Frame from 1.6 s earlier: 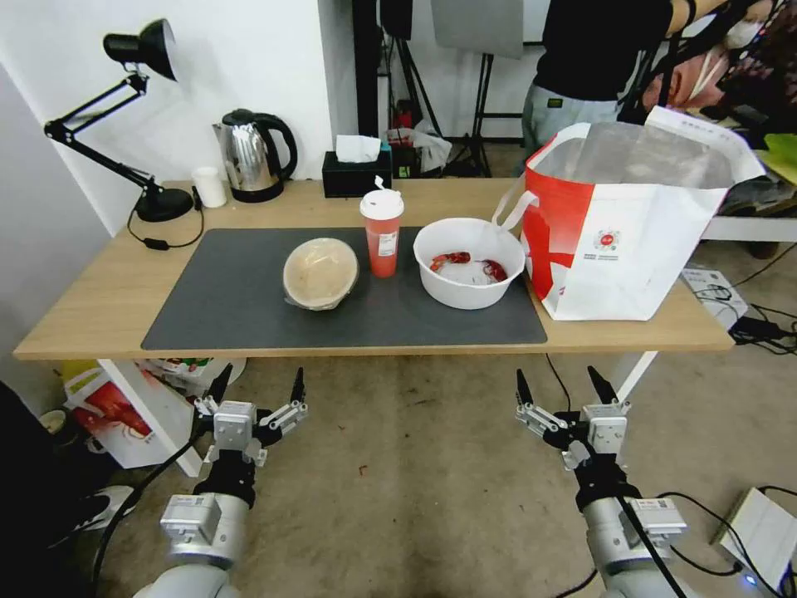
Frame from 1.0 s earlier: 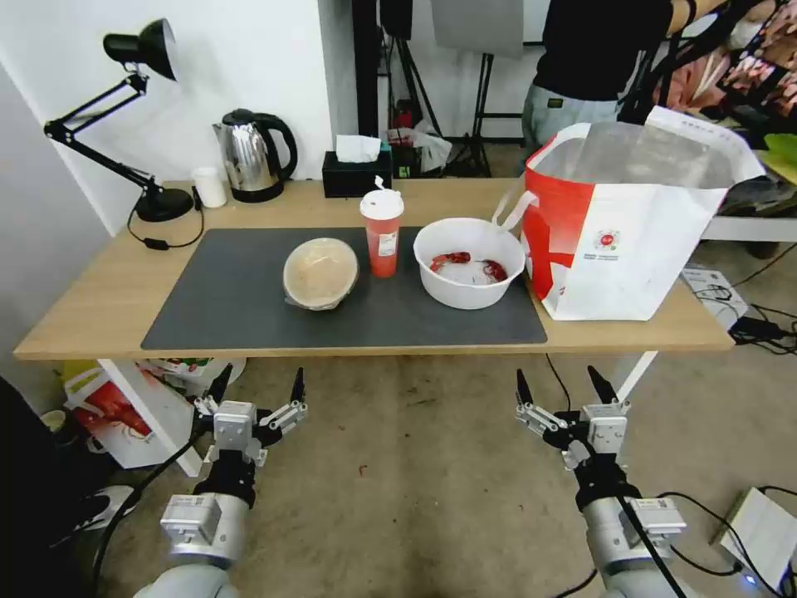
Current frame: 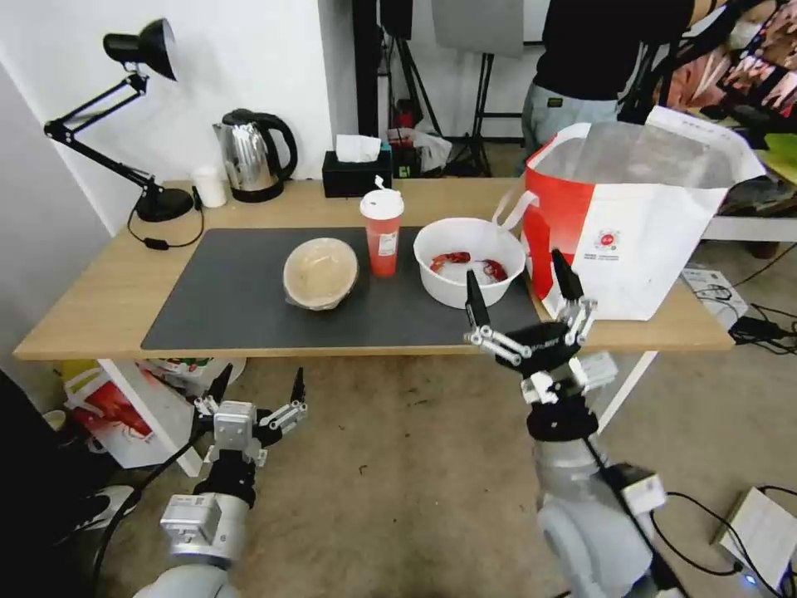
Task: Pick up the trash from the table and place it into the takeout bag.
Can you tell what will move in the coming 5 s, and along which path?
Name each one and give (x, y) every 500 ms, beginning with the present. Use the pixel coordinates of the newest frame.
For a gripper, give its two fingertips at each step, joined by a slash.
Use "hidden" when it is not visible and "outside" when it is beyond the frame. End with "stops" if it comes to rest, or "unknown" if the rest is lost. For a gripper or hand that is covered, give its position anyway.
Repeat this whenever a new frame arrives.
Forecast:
robot's right gripper: (553, 249)/(471, 271) (531, 187)/(467, 209) (474, 171)/(425, 191) (457, 199)/(415, 228) (447, 210)/(409, 242) (441, 224)/(407, 258) (441, 240)/(406, 267) (442, 248)/(407, 273) (441, 247)/(406, 272) (431, 252)/(397, 278) (430, 258)/(400, 281)

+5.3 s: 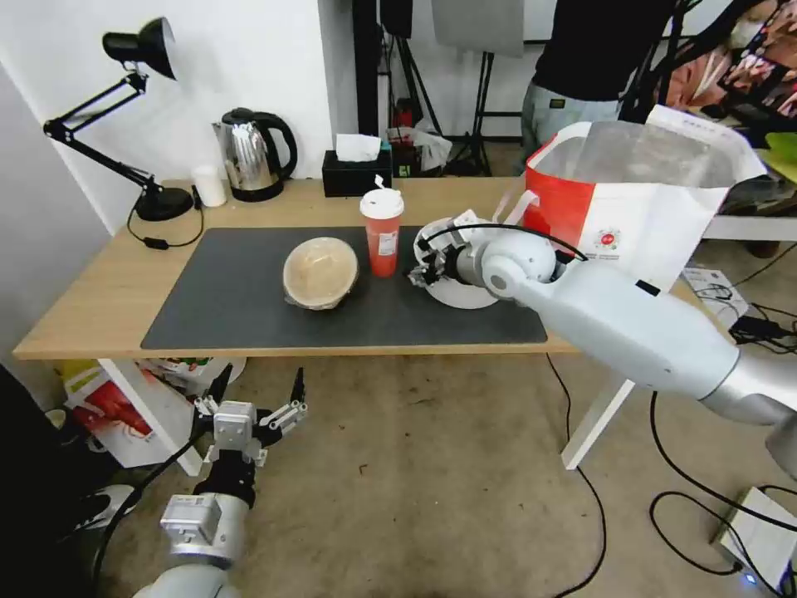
white plastic bowl with food scraps: (468, 263) (453, 259) (464, 258) (466, 244) (456, 210) (448, 173) (451, 119) (462, 70) (488, 31) (554, 37) (573, 85)
robot's right gripper: (423, 260)/(404, 274) (411, 265)/(411, 266) (412, 265)/(411, 265) (431, 249)/(431, 249) (427, 209)/(427, 209) (400, 178)/(400, 179) (394, 122)/(393, 122) (403, 59)/(403, 59) (430, 19)/(430, 19) (486, 22)/(486, 22) (516, 42)/(516, 42)

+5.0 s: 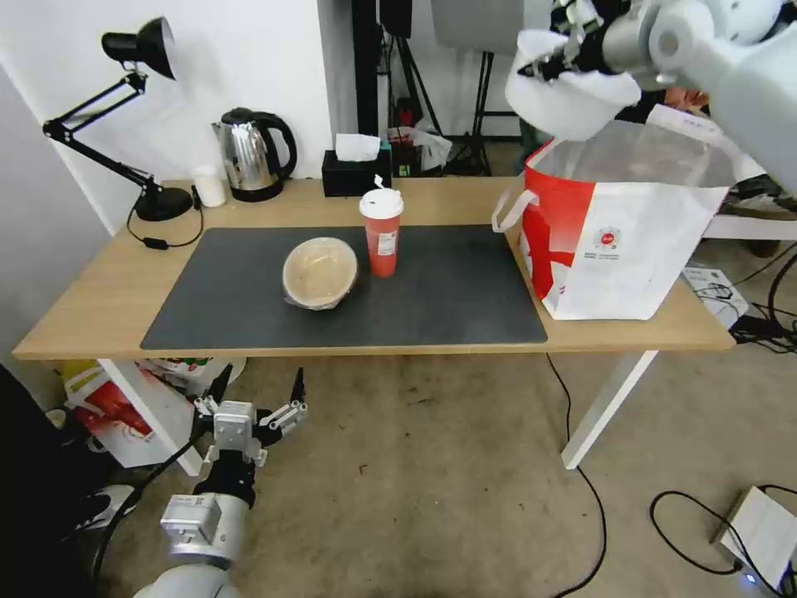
white plastic bowl with food scraps: (573, 85) (587, 115) (593, 135) (593, 132) (590, 134) (576, 146) (579, 181) (580, 189) stops
robot's right gripper: (516, 42)/(516, 42) (535, 97)/(534, 97) (546, 119)/(546, 119) (548, 114)/(548, 114) (544, 120)/(544, 120) (561, 105)/(539, 112) (581, 92)/(534, 106) (600, 78)/(548, 97) outside outside (496, 119)/(436, 134)

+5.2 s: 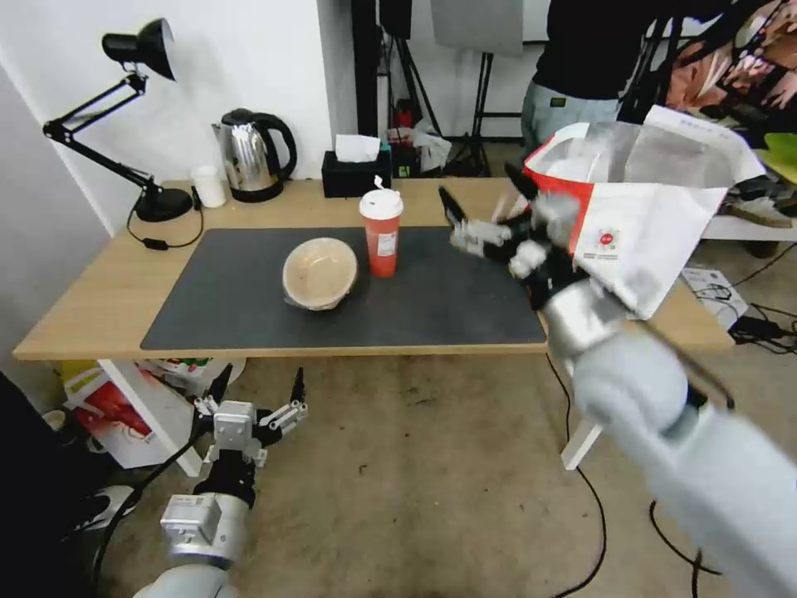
robot's right gripper: (505, 159)/(442, 180) (507, 262)/(437, 275) (494, 282)/(421, 302) (475, 327)/(406, 350) (483, 345)/(415, 369) (498, 362)/(432, 380) (502, 369)/(437, 384) (502, 366)/(436, 382) (530, 284)/(455, 305) (492, 251)/(429, 274) (450, 219)/(398, 239)

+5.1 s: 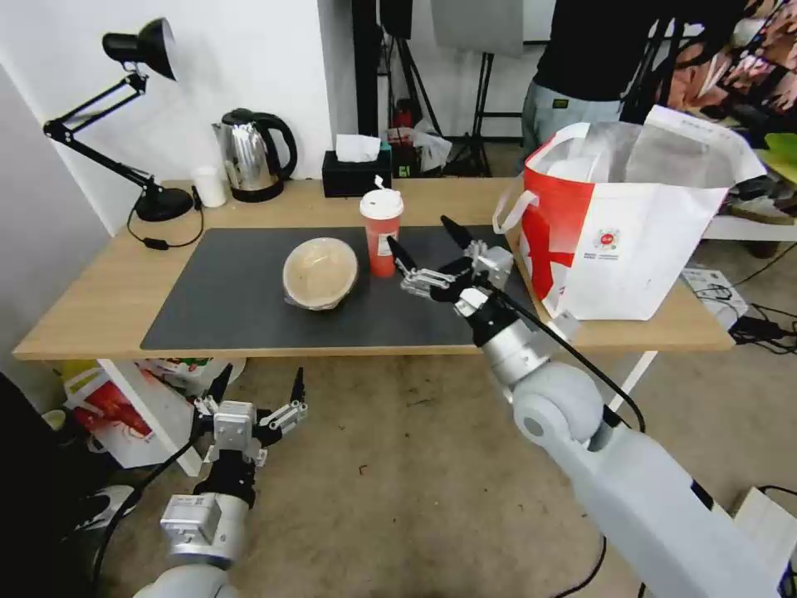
robot's right gripper: (443, 218)/(392, 238) (417, 217)/(369, 233) (410, 210)/(362, 225) (418, 214)/(370, 226) (433, 221)/(386, 228) (428, 225)/(383, 231) (426, 225)/(383, 229) (418, 226)/(376, 231) (411, 227)/(370, 230) (400, 227)/(371, 228) (392, 226)/(377, 226)

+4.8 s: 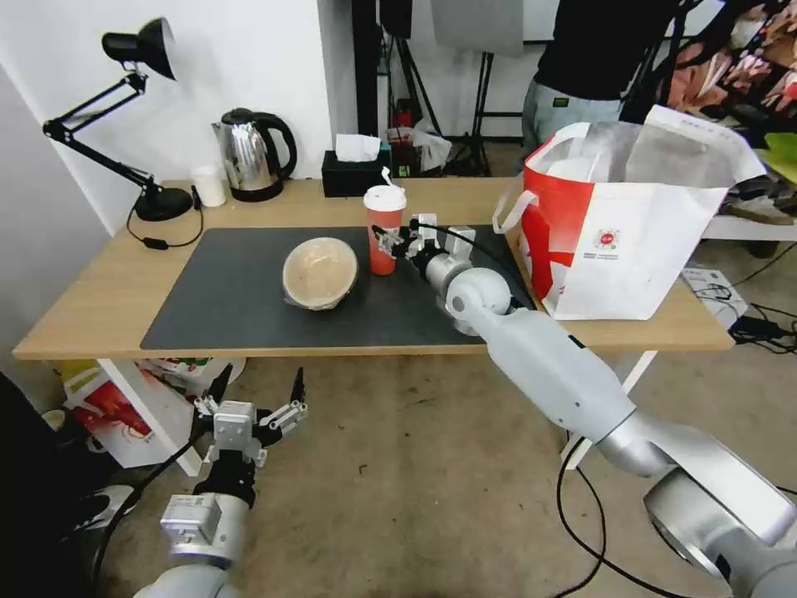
red paper cup with white lid: (384, 229) (387, 205) (407, 109) (484, 73) (574, 87) (639, 82) (661, 97) (649, 131) (632, 168) hidden hidden
robot's right gripper: (395, 227)/(375, 228) (389, 224)/(382, 224) (403, 122)/(400, 122) (481, 78)/(478, 79) (579, 88)/(576, 89) (655, 73)/(651, 74) (668, 92)/(664, 93) (649, 128)/(646, 129) (638, 169)/(626, 171) (663, 163)/(619, 172) (689, 138)/(625, 147)

